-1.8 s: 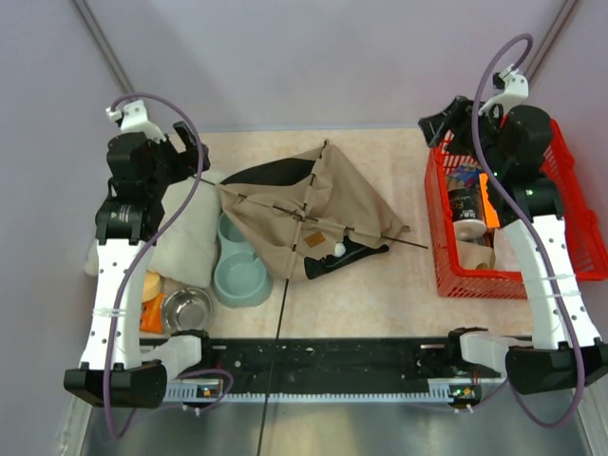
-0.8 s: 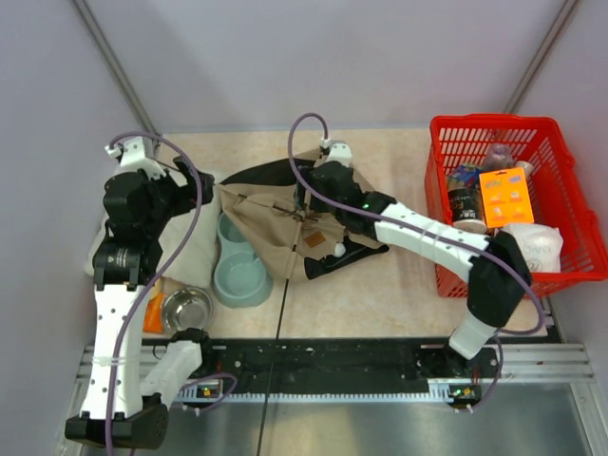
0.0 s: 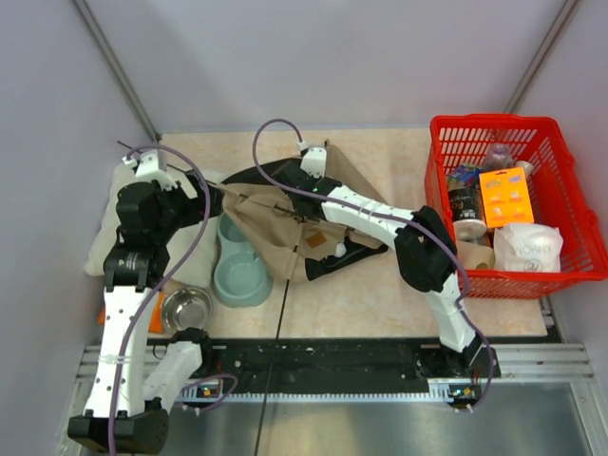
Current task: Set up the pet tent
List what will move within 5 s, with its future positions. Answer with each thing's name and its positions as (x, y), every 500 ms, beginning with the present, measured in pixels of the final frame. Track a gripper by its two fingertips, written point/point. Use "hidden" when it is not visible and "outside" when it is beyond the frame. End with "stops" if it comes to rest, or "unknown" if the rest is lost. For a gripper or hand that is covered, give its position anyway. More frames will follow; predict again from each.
tan fabric pet tent with black poles: (308, 211) (309, 212) (307, 203) (307, 202) (309, 207) (310, 210) (310, 210) (310, 210) (309, 210) (308, 205) (308, 193)
robot's left gripper: (190, 200)/(221, 191) (182, 201)/(215, 192) (183, 204)/(216, 196) (187, 204)/(220, 196) (197, 205)/(228, 198) (207, 208)/(235, 201) (210, 209)/(237, 200) (211, 215)/(237, 204) (216, 216)/(241, 206) (219, 217)/(243, 208) (227, 218)/(250, 210)
robot's right gripper: (306, 196)/(313, 197) (316, 201)/(316, 201) (307, 182)/(307, 182) (313, 180)/(313, 180) (306, 179)/(329, 180) (302, 281)/(326, 269) (298, 303)/(315, 293) (305, 300)/(322, 290) (285, 309)/(293, 304) (290, 297)/(290, 297) (294, 270)/(294, 270)

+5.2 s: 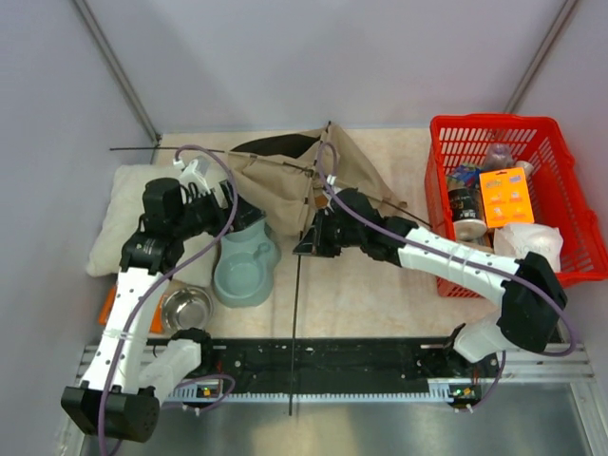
tan fabric pet tent with black poles: (310, 184) (310, 177) (310, 177) (310, 177) (311, 174) (316, 166) (318, 161) (317, 152) (314, 146) stops
robot's left gripper: (243, 218)/(264, 212) (278, 218)/(296, 214) (290, 218)/(303, 213) (304, 215)/(308, 213) (309, 209)/(309, 209) (314, 183)/(314, 183) (315, 171)/(316, 169) (296, 177)/(314, 169) (304, 188)/(310, 186) (308, 191)/(308, 191) (302, 189)/(309, 186)
robot's right gripper: (296, 251)/(296, 251) (299, 237)/(299, 237) (299, 236)/(299, 236) (300, 240)/(300, 240) (297, 237)/(314, 236) (291, 299)/(302, 290) (306, 315)/(306, 315) (309, 280)/(309, 280) (303, 267)/(303, 267) (292, 273)/(304, 267) (293, 280)/(293, 280)

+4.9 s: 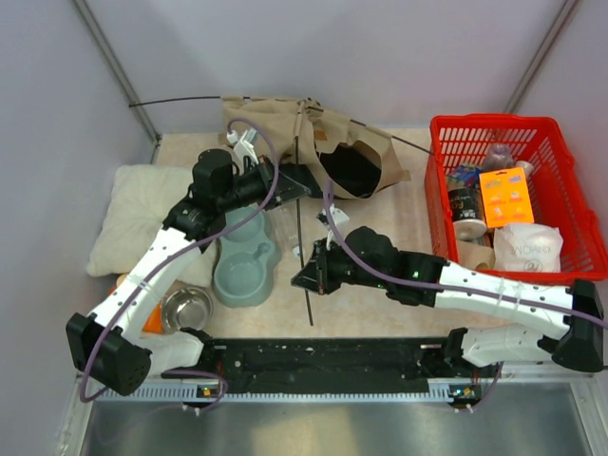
robot's left gripper: (307, 190)/(308, 189) (272, 171)/(294, 168) (275, 185)/(277, 185) (297, 175)/(297, 175) (279, 156)/(280, 156) (288, 157)/(289, 157) (265, 143)/(281, 147) (253, 144)/(270, 145) (247, 146)/(264, 148) (290, 156)/(298, 159) (288, 136)/(298, 140)
robot's right gripper: (293, 280)/(293, 280) (295, 266)/(295, 266) (294, 261)/(294, 261) (297, 259)/(297, 259) (299, 256)/(299, 256) (297, 244)/(297, 244) stops

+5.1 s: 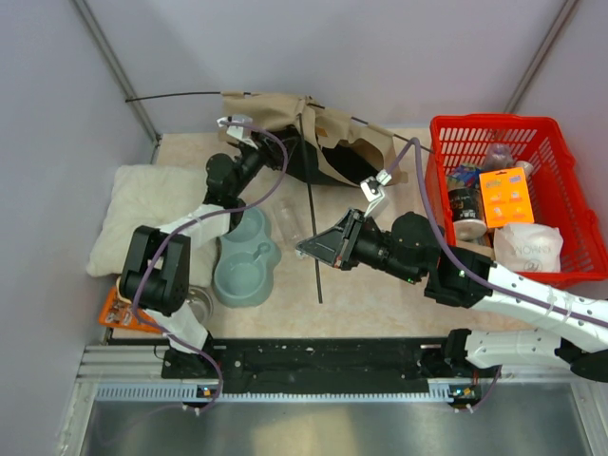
tan fabric pet tent with black poles: (313, 139) (313, 139) (313, 139) (313, 139) (313, 139) (313, 138) (313, 138) (313, 136) (312, 137) (310, 147) (306, 154)
robot's left gripper: (285, 131)/(296, 135) (296, 130)/(303, 135) (288, 120)/(301, 126) (303, 128)/(303, 128) (289, 125)/(302, 131) (289, 117)/(298, 122) (295, 118)/(300, 120) (298, 132)/(298, 132) (291, 157)/(291, 157) (281, 207)/(281, 207) (283, 231)/(283, 231)
robot's right gripper: (300, 243)/(300, 243) (299, 243)/(299, 243) (299, 243)/(299, 243) (298, 242)/(298, 242) (298, 243)/(298, 243) (298, 245)/(298, 245) (298, 244)/(298, 244) (298, 243)/(298, 243) (295, 245)/(295, 245) (281, 250)/(281, 250) (277, 257)/(277, 257)

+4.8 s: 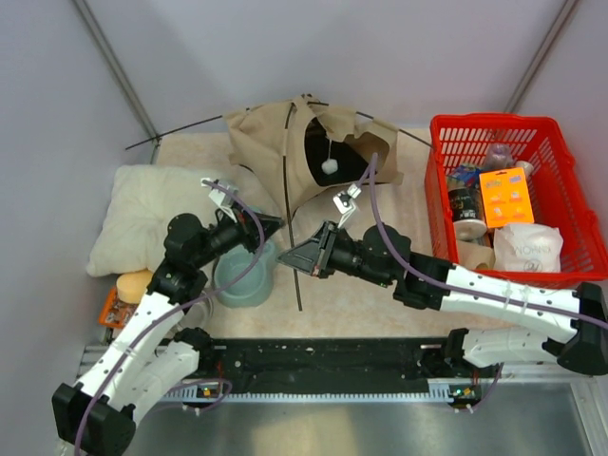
tan fabric pet tent with black poles: (308, 153) (304, 155) (305, 152) (310, 146) (313, 139) stops
robot's left gripper: (284, 221)/(284, 221) (274, 251)/(274, 251) (276, 240)/(276, 240) (277, 230)/(286, 233) (281, 232)/(292, 236) (294, 211)/(314, 224) (304, 199)/(329, 209) (299, 197)/(328, 206) (305, 190)/(324, 196) (315, 193)/(315, 193) (310, 193)/(310, 193)
robot's right gripper: (279, 254)/(279, 254) (270, 256)/(270, 256) (271, 255)/(271, 255) (273, 247)/(273, 247) (268, 237)/(268, 237) (264, 230)/(264, 230) (263, 225)/(263, 225) (264, 223)/(264, 223) (264, 223)/(264, 223) (266, 222)/(266, 222) (275, 227)/(275, 227)

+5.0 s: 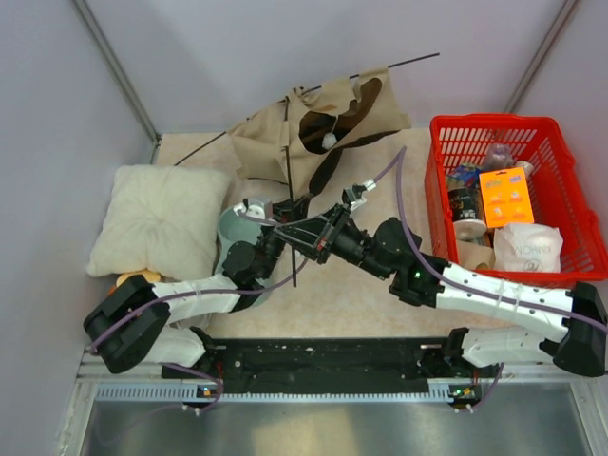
tan fabric pet tent with black poles: (313, 135) (310, 144) (304, 147) (315, 150) (337, 158) (342, 162) stops
robot's left gripper: (309, 192)/(309, 193) (305, 206)/(305, 206) (292, 216)/(293, 216) (289, 230)/(289, 230) (290, 242)/(290, 242) (282, 251)/(282, 251) (275, 246)/(275, 246) (275, 250)/(275, 250) (277, 250)/(277, 250) (282, 247)/(282, 247) (283, 246)/(283, 246)
robot's right gripper: (276, 227)/(276, 227) (282, 227)/(282, 227) (282, 232)/(282, 232) (263, 221)/(263, 221) (249, 210)/(249, 210) (246, 209)/(246, 209) (245, 205)/(245, 205) (252, 212)/(255, 210) (282, 221)/(299, 216) (295, 244)/(310, 254) (296, 226)/(299, 231)

